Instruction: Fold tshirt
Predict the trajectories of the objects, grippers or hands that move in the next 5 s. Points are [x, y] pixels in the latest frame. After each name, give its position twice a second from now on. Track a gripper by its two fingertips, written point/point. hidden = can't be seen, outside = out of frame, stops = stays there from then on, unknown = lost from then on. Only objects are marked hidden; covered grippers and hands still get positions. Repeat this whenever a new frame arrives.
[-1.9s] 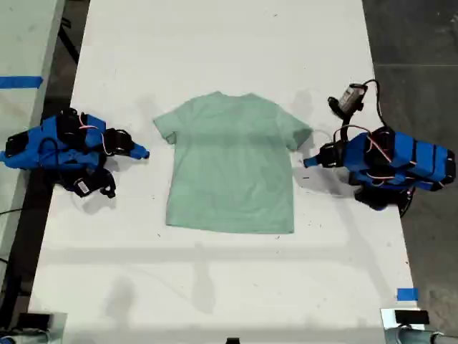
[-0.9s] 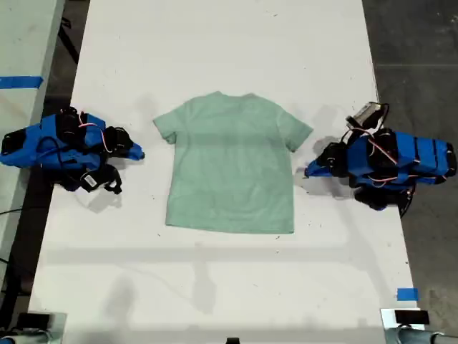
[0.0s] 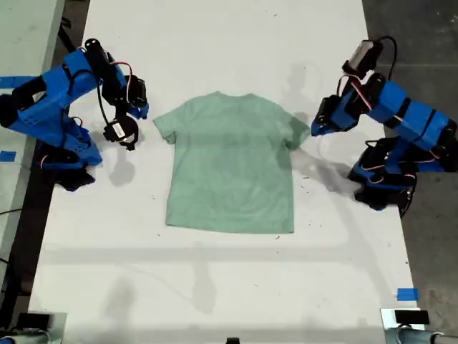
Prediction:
mint green t-shirt: [231, 161] [231, 161] [231, 161] [231, 161] [234, 161] [245, 161] [233, 164] [228, 163] stops
left gripper: [145, 117]/[143, 118] [142, 110]/[140, 112] [143, 110]/[141, 112] [146, 109]/[143, 112] [147, 110]/[144, 113] [147, 112]/[145, 114] [147, 112]/[145, 114] [148, 113]/[145, 115] [165, 112]/[152, 114] [181, 112]/[160, 114] [198, 111]/[167, 113]
right gripper: [312, 133]/[314, 135] [311, 117]/[316, 118] [289, 111]/[316, 118] [283, 130]/[309, 133] [291, 131]/[294, 131] [303, 123]/[306, 123] [263, 122]/[266, 122] [225, 128]/[248, 132] [238, 126]/[264, 132] [251, 125]/[280, 132] [264, 123]/[296, 132]

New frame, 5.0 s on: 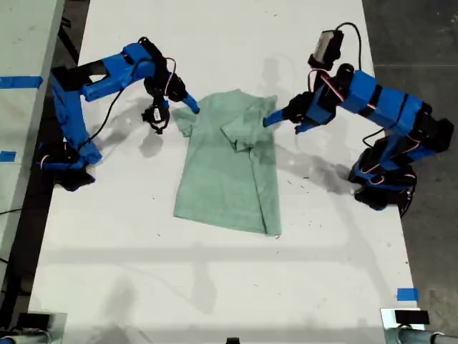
mint green t-shirt: [228, 163] [224, 160] [220, 157] [216, 154] [217, 155] [218, 157] [218, 157] [218, 157] [219, 157] [221, 157] [229, 160]
left gripper: [198, 111]/[167, 113] [192, 110]/[170, 113] [186, 110]/[173, 112] [180, 109]/[177, 111] [203, 111]/[187, 115] [226, 113]/[198, 120] [207, 142]/[177, 141] [186, 170]/[157, 162] [182, 180]/[153, 171] [180, 181]/[151, 172] [180, 183]/[150, 173]
right gripper: [264, 123]/[296, 132] [268, 124]/[299, 133] [271, 125]/[302, 134] [275, 126]/[306, 135] [275, 128]/[306, 137] [275, 130]/[306, 139] [268, 150]/[300, 154] [258, 177]/[287, 176] [251, 198]/[273, 194] [255, 199]/[263, 198] [267, 201]/[270, 201]

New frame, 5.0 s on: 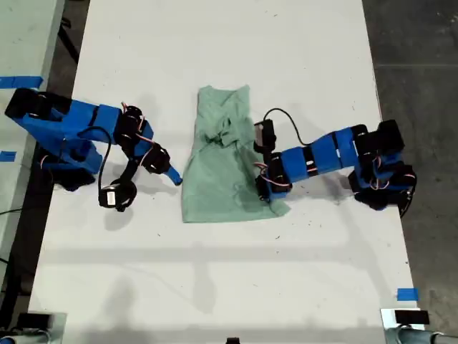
mint green t-shirt: [229, 160] [226, 160] [226, 160] [226, 160] [226, 160] [226, 160] [225, 159] [220, 157] [216, 155] [217, 153] [220, 153]
left gripper: [180, 183]/[150, 173] [182, 184]/[152, 174] [183, 184]/[153, 174] [183, 185]/[154, 175] [186, 185]/[156, 176] [197, 187]/[170, 180] [201, 189]/[181, 184] [191, 188]/[184, 187] [185, 180]/[182, 180] [195, 173]/[188, 174] [211, 178]/[196, 180]
right gripper: [267, 201]/[270, 201] [249, 200]/[251, 200] [236, 195]/[247, 196] [228, 188]/[251, 190] [222, 182]/[255, 185] [226, 181]/[259, 184] [230, 181]/[262, 183] [233, 183]/[266, 185] [234, 185]/[268, 187] [234, 187]/[268, 189] [235, 190]/[268, 191]

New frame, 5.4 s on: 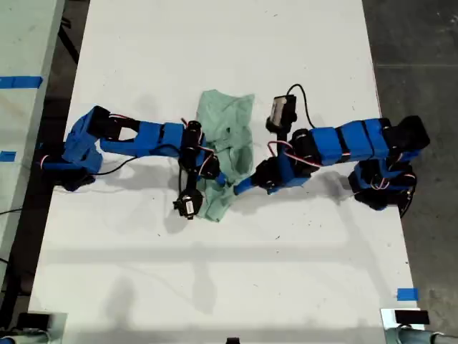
mint green t-shirt: [222, 153] [222, 153] [221, 153] [221, 153] [221, 153] [220, 156] [220, 171] [221, 134] [225, 131] stops
left gripper: [223, 182]/[203, 185] [219, 186]/[199, 186] [216, 190]/[195, 188] [212, 193]/[191, 189] [210, 194]/[198, 193] [205, 196]/[202, 196] [210, 201]/[207, 202] [208, 123]/[205, 123] [214, 77]/[180, 84] [183, 109]/[164, 113] [153, 141]/[148, 143]
right gripper: [235, 191]/[268, 193] [228, 196]/[258, 195] [220, 200]/[248, 198] [213, 204]/[238, 201] [206, 204]/[229, 202] [228, 204]/[231, 204] [230, 214]/[233, 214] [236, 130]/[239, 130] [243, 90]/[273, 106] [271, 122]/[287, 132] [298, 154]/[302, 158]

